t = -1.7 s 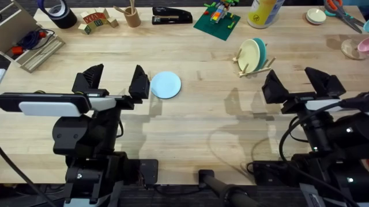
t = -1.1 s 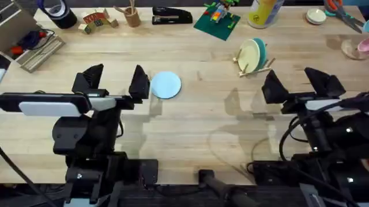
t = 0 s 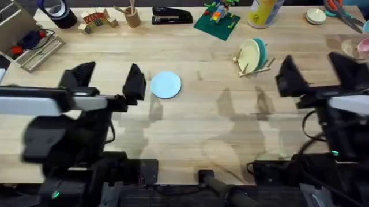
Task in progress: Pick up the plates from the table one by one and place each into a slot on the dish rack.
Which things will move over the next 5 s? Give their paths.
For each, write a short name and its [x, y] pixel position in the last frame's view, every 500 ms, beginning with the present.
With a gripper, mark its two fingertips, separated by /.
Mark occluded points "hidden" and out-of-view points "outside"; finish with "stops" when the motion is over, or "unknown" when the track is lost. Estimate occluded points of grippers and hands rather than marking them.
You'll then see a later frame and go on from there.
robot's left gripper: [94, 62]/[131, 63] [38, 43]/[97, 45] [8, 13]/[77, 12] outside [62, 23]/[112, 21] [71, 33]/[115, 30] [94, 34]/[94, 34] [109, 34]/[109, 34] [115, 34]/[115, 34] [145, 67]/[146, 67] [151, 75]/[151, 75]
robot's right gripper: [291, 58]/[330, 55] [327, 38]/outside [362, 4]/outside outside [346, 7]/outside stops

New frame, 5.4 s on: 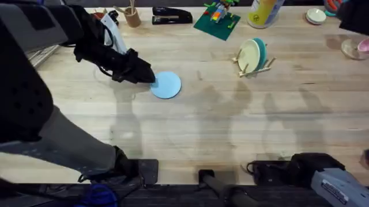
robot's right gripper: [347, 6]/outside [347, 6]/outside [347, 6]/outside [325, 9]/outside [266, 17]/[290, 26] [218, 41]/[239, 50] [194, 60]/[215, 69] [177, 65]/[198, 73] [168, 70]/[189, 77] [162, 76]/[182, 82] [156, 77]/[177, 82]

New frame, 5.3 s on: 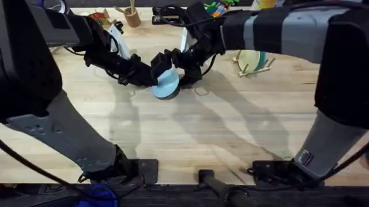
light blue plate: [165, 83] [165, 83] [164, 83] [164, 83] [178, 86] [198, 72] [234, 38] [279, 22] [299, 20] [312, 20] [308, 23]
robot's left gripper: [156, 82]/[156, 82] [156, 82]/[156, 82] [155, 81]/[155, 81] [156, 82]/[156, 82] [145, 76]/[145, 76] [125, 71]/[134, 70] [108, 74]/[138, 71] [108, 77]/[139, 74] stops
robot's right gripper: [156, 78]/[177, 84] [156, 77]/[176, 83] [166, 81]/[167, 81] [167, 82]/[167, 82] [180, 83]/[180, 83] [200, 69]/[201, 69] [237, 32]/[237, 32] [281, 19]/[281, 19] [303, 17]/[303, 17] [319, 16]/[319, 16] [309, 23]/[309, 23]

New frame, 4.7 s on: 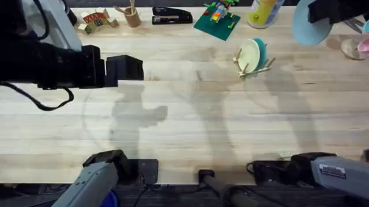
light blue plate: [313, 20] [304, 25] [299, 25] [287, 31] [276, 39] [268, 45] [265, 48] [263, 51] stops
robot's right gripper: [316, 17]/[317, 17] [307, 24]/[307, 24] [302, 24]/[302, 24] [289, 30]/[289, 30] [278, 37]/[278, 37] [270, 41]/[270, 40] [267, 43]/[267, 43] [263, 47]/[267, 46] [262, 47]/[268, 46] [272, 31]/[286, 27] [282, 34]/[317, 24]

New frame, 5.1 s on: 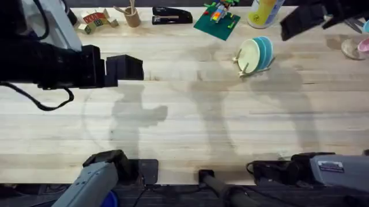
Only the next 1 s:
robot's right gripper: [287, 37]/[325, 26] [317, 48]/[366, 34] [348, 54]/outside

